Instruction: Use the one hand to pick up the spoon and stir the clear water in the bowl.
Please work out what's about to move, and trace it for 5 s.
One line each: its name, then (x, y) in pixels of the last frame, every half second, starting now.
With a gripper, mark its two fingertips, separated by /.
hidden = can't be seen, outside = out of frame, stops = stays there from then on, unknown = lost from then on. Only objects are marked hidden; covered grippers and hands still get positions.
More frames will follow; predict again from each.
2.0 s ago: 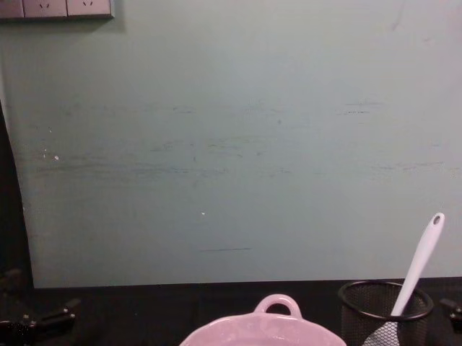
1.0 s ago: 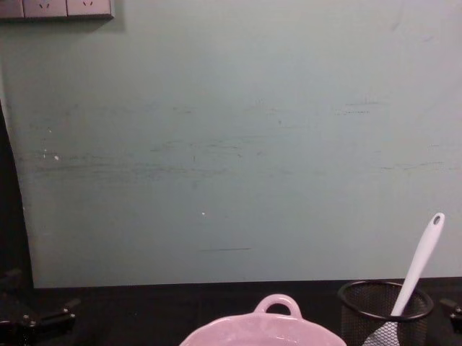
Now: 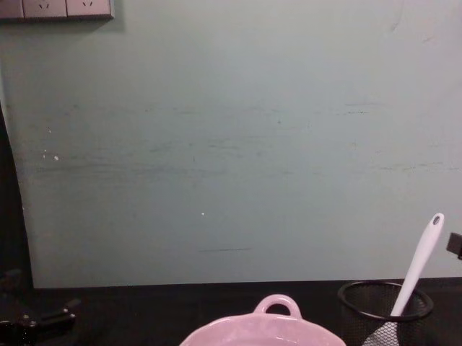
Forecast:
white silicone spatula: (396, 316) (396, 316) (396, 316) (396, 316) (398, 306) (397, 288) (387, 241) (378, 203) (377, 199) (366, 197) (315, 205)
robot's right gripper: (455, 243)/outside (429, 218)/outside (409, 212)/(445, 245) (408, 216)/(432, 239) (424, 225)/(431, 231) (424, 198)/(429, 201) (398, 154)/(404, 155) (368, 105)/(374, 105) (366, 103)/(372, 103) (367, 103)/(373, 103) (327, 102)/(333, 102)

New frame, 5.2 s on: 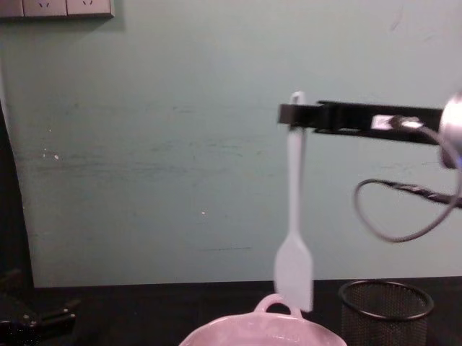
white silicone spatula: (295, 208) (259, 254) (232, 298) (233, 293) (240, 294) (255, 302) (250, 304) (230, 297) (263, 292) (256, 299) (227, 308)
robot's right gripper: (286, 113)/(292, 113) (231, 159)/(237, 159) (214, 197)/(221, 195) (204, 197)/(211, 196) (239, 193)/(245, 191) (268, 197)/(274, 196) (229, 204)/(236, 203) (215, 198)/(221, 197) (252, 188)/(258, 187) (253, 204)/(260, 202) (208, 209)/(214, 207)

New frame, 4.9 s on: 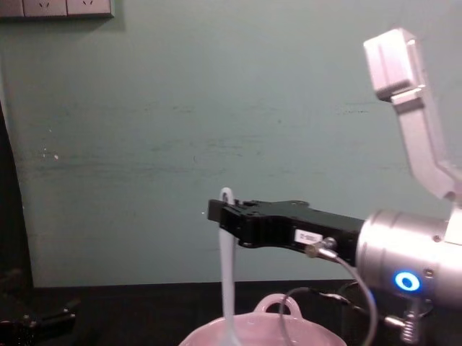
white silicone spatula: (229, 311) (221, 297) (259, 291) (277, 304) (251, 315) (259, 303) (264, 297) (257, 314) (219, 307) (227, 296) (262, 289)
robot's right gripper: (216, 208)/(222, 206) (207, 200)/(214, 199) (248, 196)/(254, 195) (269, 205)/(275, 204) (224, 212)/(231, 211) (220, 200)/(226, 199) (255, 198)/(261, 197) (245, 212)/(251, 211) (197, 207)/(203, 205) (209, 199)/(215, 198) (246, 195)/(252, 194)

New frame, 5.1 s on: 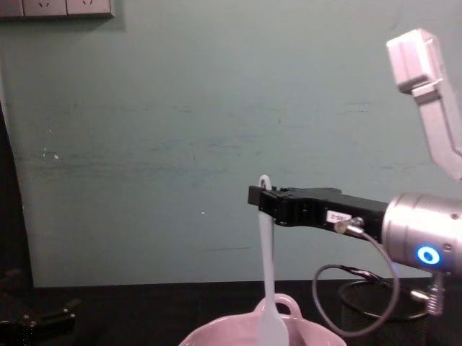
white silicone spatula: (269, 288) (257, 313) (211, 306) (240, 288) (274, 291) (271, 301) (267, 273) (293, 213) (319, 152) (361, 180) (372, 233)
robot's right gripper: (254, 194)/(260, 192) (241, 208)/(248, 207) (196, 203)/(203, 201) (222, 194)/(229, 193) (266, 189)/(272, 188) (251, 203)/(258, 202) (242, 189)/(249, 188) (249, 102)/(256, 102) (304, 58)/(310, 57) (364, 92)/(370, 92) (379, 152)/(385, 153)

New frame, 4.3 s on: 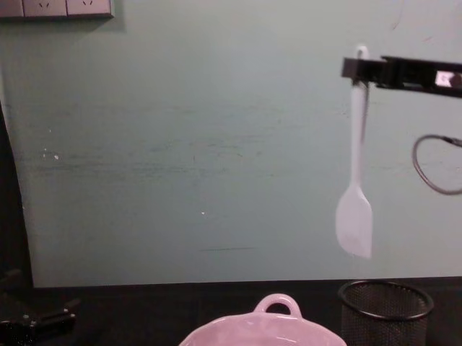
white silicone spatula: (357, 159) (368, 212) (379, 265) (383, 286) (384, 300) (386, 310) (397, 318) (401, 319) stops
robot's right gripper: (347, 66)/(353, 66) (373, 134)/(379, 135) (389, 171)/(395, 173) (401, 190)/(407, 193) (406, 206)/(411, 209) (407, 214)/(415, 218) (408, 210)/(438, 226) (425, 238)/outside (461, 272)/outside outside (436, 290)/outside

